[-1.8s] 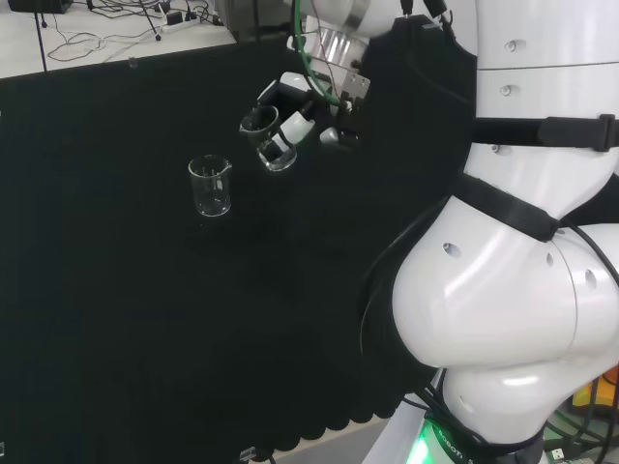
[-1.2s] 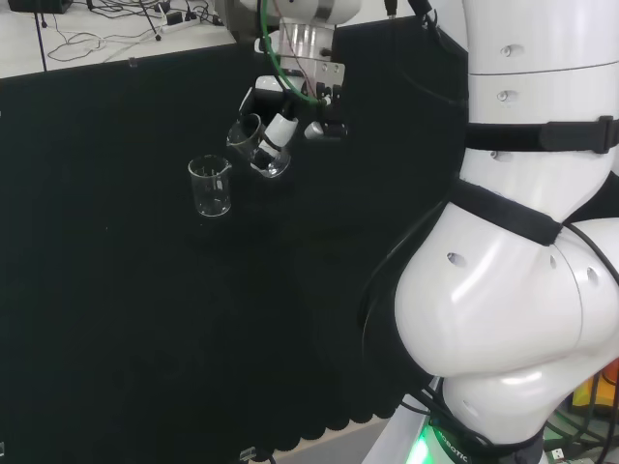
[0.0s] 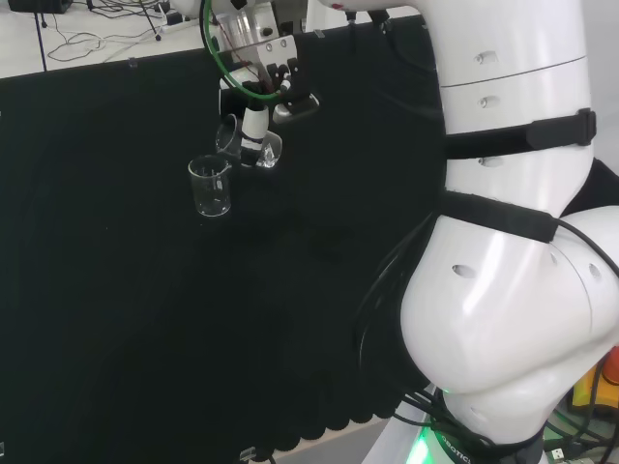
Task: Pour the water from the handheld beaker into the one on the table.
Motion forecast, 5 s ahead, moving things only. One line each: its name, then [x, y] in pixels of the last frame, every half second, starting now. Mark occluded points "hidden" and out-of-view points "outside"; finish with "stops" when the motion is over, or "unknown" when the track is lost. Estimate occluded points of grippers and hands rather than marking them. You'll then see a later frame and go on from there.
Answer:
clear glass beaker: [249, 143] [249, 142] [247, 141] [243, 141] [241, 141] [239, 141] [237, 141] [235, 141] [234, 141] [233, 141] [236, 137]
robot's hand: [237, 152] [237, 151] [237, 151] [233, 151] [232, 151] [230, 148] stops

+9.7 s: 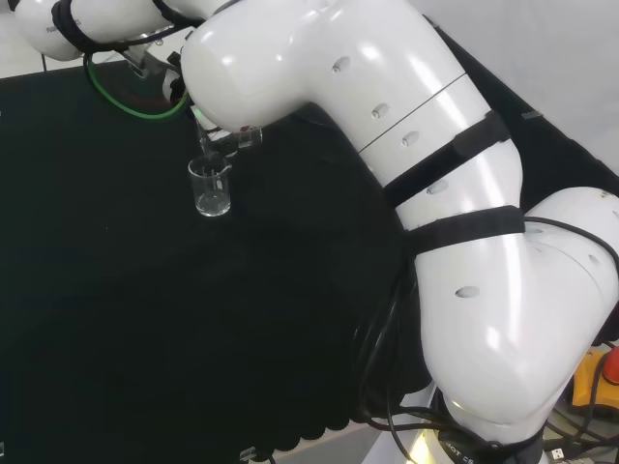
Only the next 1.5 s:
clear glass beaker: [230, 133] [234, 130] [236, 130] [243, 130]

